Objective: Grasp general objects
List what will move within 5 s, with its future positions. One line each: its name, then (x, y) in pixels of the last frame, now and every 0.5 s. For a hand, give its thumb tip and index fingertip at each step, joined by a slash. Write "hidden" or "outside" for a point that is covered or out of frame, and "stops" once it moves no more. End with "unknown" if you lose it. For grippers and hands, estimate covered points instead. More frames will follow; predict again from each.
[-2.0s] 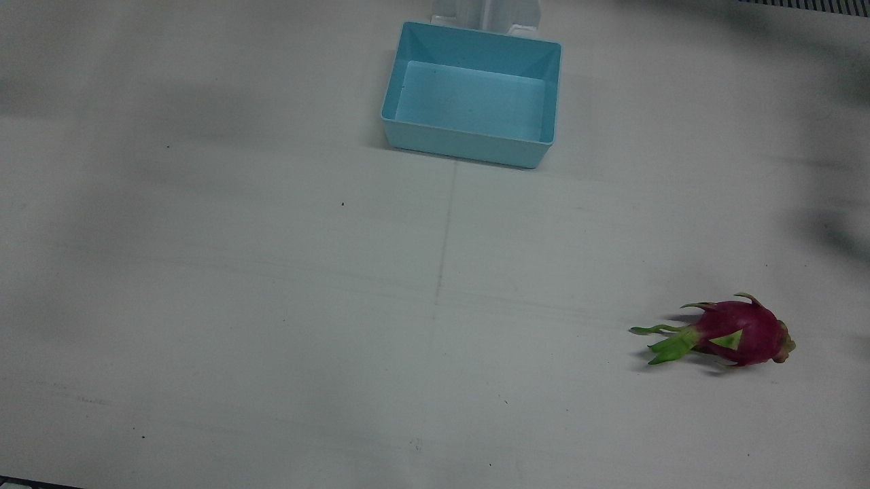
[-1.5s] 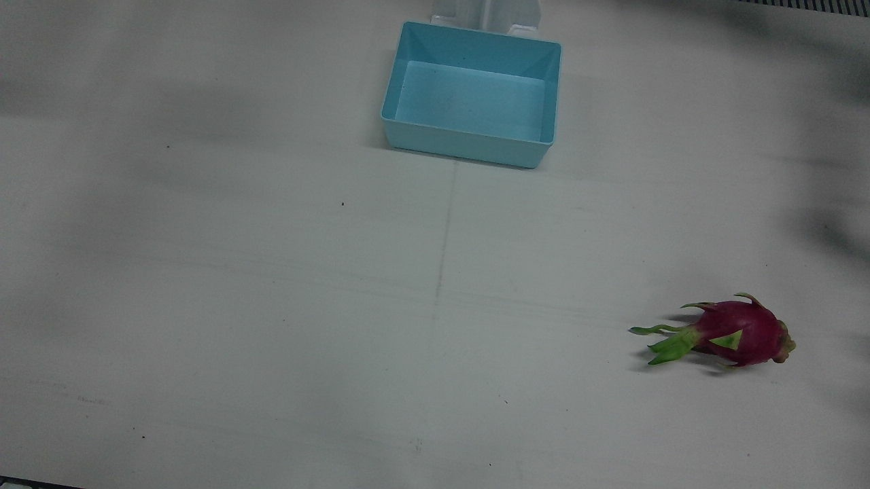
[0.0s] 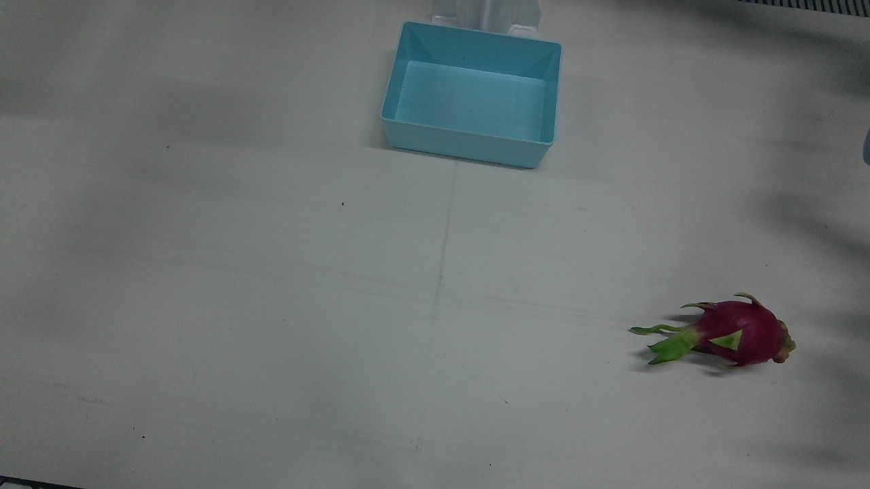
robot hand: outside outside outside (845, 302)/(781, 346) (810, 302)/(748, 353) (775, 302)/(715, 360) (754, 300)/(697, 359) (746, 295)/(697, 348) (744, 296)/(700, 342) (744, 297)/(704, 338) (746, 296)/(710, 332)

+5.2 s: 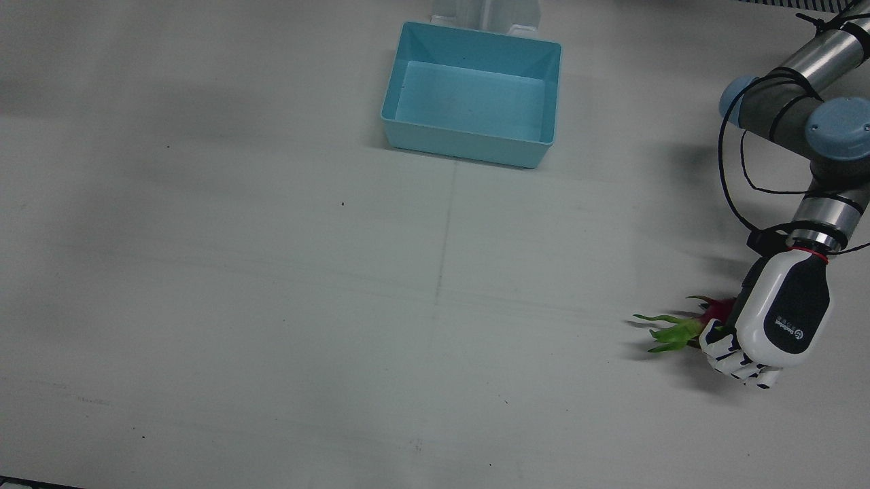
dragon fruit: (731, 326) (691, 277) (651, 227) (610, 168) (570, 116) (531, 66) (492, 18) (488, 39) (483, 63) (479, 70) (477, 71)
robot hand: (748, 295)/(712, 330) (719, 252)/(685, 273) (689, 208)/(656, 216) (657, 159)/(621, 158) (616, 110)/(574, 105) (572, 61)/(523, 54) (529, 13)/(473, 4) (535, 44)/(473, 25) (545, 81)/(493, 65) (651, 208)/(616, 218) outside

